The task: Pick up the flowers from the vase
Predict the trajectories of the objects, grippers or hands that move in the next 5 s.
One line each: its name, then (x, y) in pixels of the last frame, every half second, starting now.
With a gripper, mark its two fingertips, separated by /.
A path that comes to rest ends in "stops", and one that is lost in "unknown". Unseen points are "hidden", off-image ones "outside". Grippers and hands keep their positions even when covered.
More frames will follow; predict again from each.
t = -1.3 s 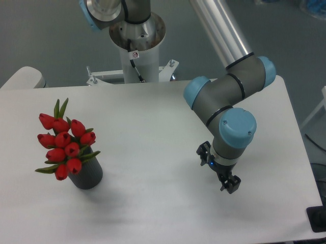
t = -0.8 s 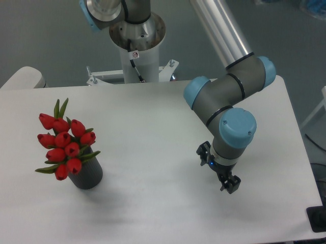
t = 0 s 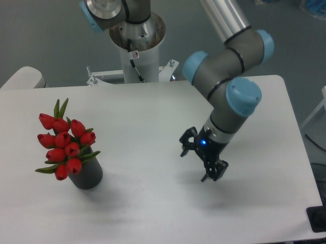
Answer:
bouquet of red tulips: (66, 145) (66, 145) (66, 145) (66, 145) (66, 145) (66, 145) (58, 144) (60, 141) (68, 134) (79, 125) (90, 119)
gripper: (203, 179)/(183, 156) (174, 168)/(155, 145) (146, 154)/(128, 130) (118, 152)/(100, 125) (91, 159)/(77, 130) (75, 162)/(63, 132) (61, 154)/(57, 145) (61, 149)/(60, 147) (65, 145)/(64, 143) (71, 138)/(70, 135) (79, 134)/(77, 131)

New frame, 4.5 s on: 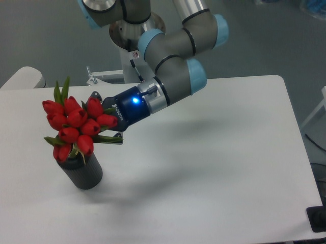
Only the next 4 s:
bouquet of red tulips: (79, 125) (90, 119) (119, 122) (148, 129) (179, 157) (199, 185) (200, 187) (198, 187) (193, 186)
gripper: (71, 138)/(70, 135) (79, 134)/(77, 131) (101, 134)/(99, 131) (136, 141)/(134, 138) (167, 171)/(165, 170) (197, 188)/(197, 188) (203, 181)/(203, 181) (203, 178)/(203, 178) (202, 177)/(202, 177)

